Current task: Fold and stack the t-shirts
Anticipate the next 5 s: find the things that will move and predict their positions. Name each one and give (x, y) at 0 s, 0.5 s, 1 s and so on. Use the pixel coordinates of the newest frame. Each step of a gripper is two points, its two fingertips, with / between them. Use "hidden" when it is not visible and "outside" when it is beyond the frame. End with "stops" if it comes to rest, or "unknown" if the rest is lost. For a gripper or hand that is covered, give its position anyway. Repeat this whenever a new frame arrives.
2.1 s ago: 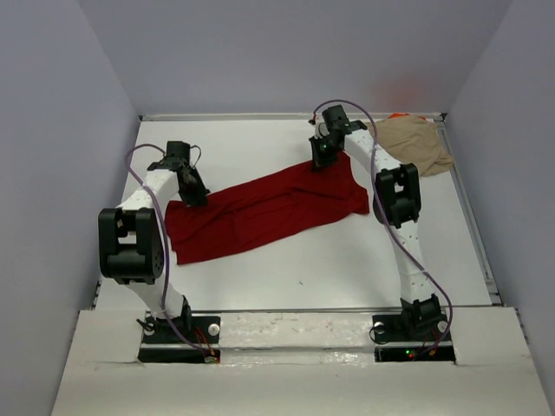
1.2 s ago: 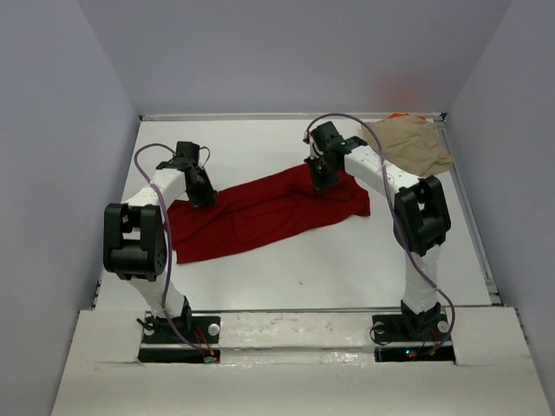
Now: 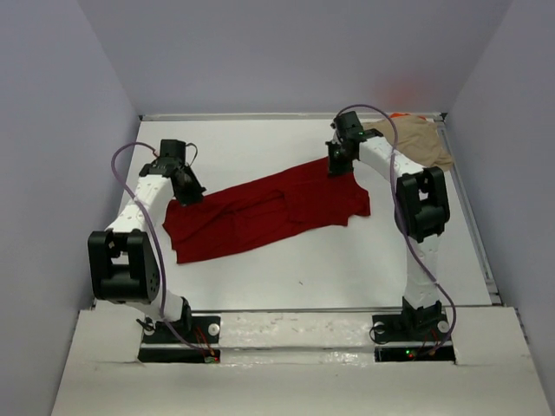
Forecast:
robot's left gripper: (201, 200)/(201, 200) (195, 207)/(195, 207) (197, 209)/(197, 209) (203, 208)/(203, 208) (198, 198)/(198, 198) (189, 213)/(189, 213) (188, 224)/(188, 224) (195, 239)/(195, 239) (209, 247)/(209, 247) (246, 274)/(246, 274) (271, 267)/(271, 267)
robot's right gripper: (328, 176)/(328, 176) (330, 168)/(330, 168) (331, 173)/(331, 173) (337, 168)/(337, 168) (334, 163)/(334, 163) (362, 170)/(362, 170) (347, 175)/(347, 175) (343, 179)/(343, 179) (336, 165)/(336, 165) (326, 163)/(326, 163) (317, 162)/(317, 162)

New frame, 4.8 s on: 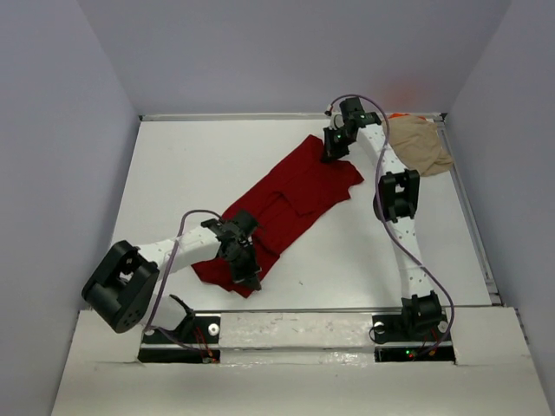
red t-shirt: (273, 216) (273, 216) (273, 216) (273, 216) (273, 216) (273, 216) (273, 216) (266, 213) (252, 208) (243, 207) (238, 208)
robot's left gripper: (260, 287)/(260, 287) (274, 226)/(274, 226) (273, 203)/(273, 203) (261, 150)/(261, 150) (265, 175)/(265, 175) (274, 170)/(274, 170) (286, 179)/(286, 179) (278, 181)/(278, 181) (254, 173)/(254, 173) (245, 170)/(245, 170) (234, 165)/(234, 165)
robot's right gripper: (321, 163)/(321, 163) (313, 156)/(313, 156) (326, 132)/(326, 132) (328, 179)/(328, 179) (318, 190)/(318, 190) (317, 192)/(317, 192) (319, 182)/(319, 182) (324, 175)/(324, 175) (323, 180)/(323, 180) (292, 188)/(292, 188) (271, 191)/(271, 191)

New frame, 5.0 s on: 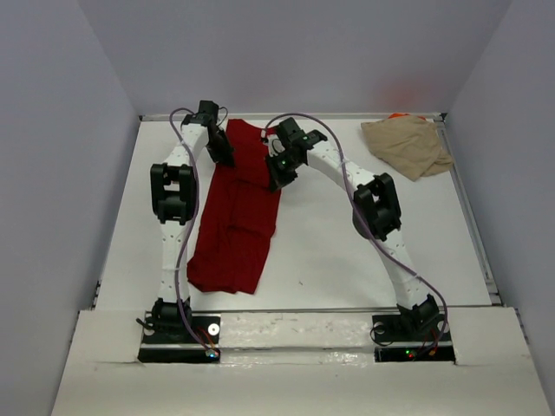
red t-shirt: (238, 208) (238, 209) (238, 209) (238, 209) (240, 209) (245, 207) (265, 201) (284, 199) stops
robot's left gripper: (234, 165)/(234, 165) (227, 170)/(227, 170) (227, 145)/(227, 145) (232, 156)/(232, 156) (234, 160)/(234, 160) (235, 159)/(235, 159) (242, 163)/(242, 163) (240, 177)/(240, 177) (239, 192)/(239, 192) (234, 214)/(234, 214) (233, 236)/(233, 236)
robot's right gripper: (271, 191)/(271, 191) (276, 200)/(276, 200) (276, 191)/(276, 191) (255, 182)/(255, 182) (258, 191)/(258, 191) (273, 185)/(273, 185) (293, 179)/(293, 179) (314, 180)/(314, 180) (300, 160)/(307, 159) (304, 224)/(304, 224) (289, 255)/(291, 254)

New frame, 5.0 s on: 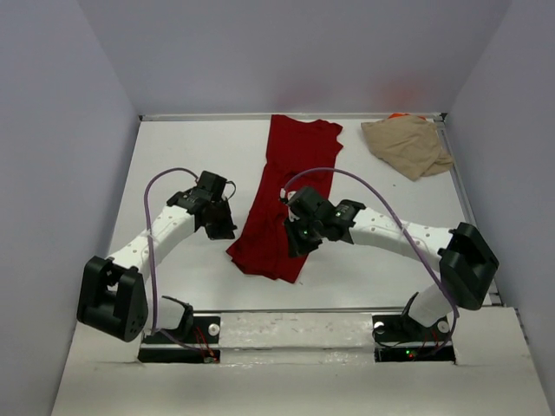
robot's left gripper: (233, 236)/(233, 236) (237, 246)/(237, 246) (242, 248)/(242, 248) (242, 268)/(242, 268) (244, 262)/(244, 262) (234, 245)/(234, 245) (239, 228)/(239, 228) (240, 227)/(240, 227) (233, 242)/(236, 241) (243, 247)/(249, 244) (236, 264)/(240, 259)
robot's right gripper: (289, 255)/(291, 254) (288, 266)/(288, 266) (278, 265)/(278, 265) (273, 255)/(273, 255) (272, 257)/(272, 257) (260, 254)/(260, 254) (284, 280)/(284, 280) (306, 284)/(306, 284) (299, 272)/(312, 269) (297, 274)/(309, 274) (296, 269)/(307, 270)

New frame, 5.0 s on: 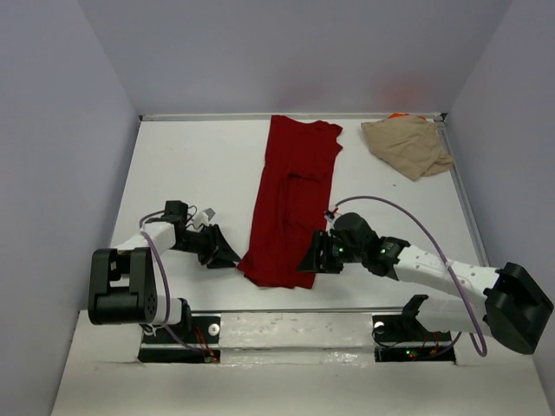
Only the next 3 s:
robot's left gripper: (236, 264)/(240, 259) (235, 269)/(239, 264) (239, 268)/(243, 263) (238, 265)/(242, 259) (229, 250)/(233, 246) (250, 263)/(252, 261) (252, 260)/(252, 260)
robot's right gripper: (296, 269)/(307, 270) (299, 267)/(309, 269) (302, 276)/(312, 279) (303, 269)/(315, 272) (311, 273)/(325, 275) (309, 266)/(322, 269) (312, 272)/(324, 275)

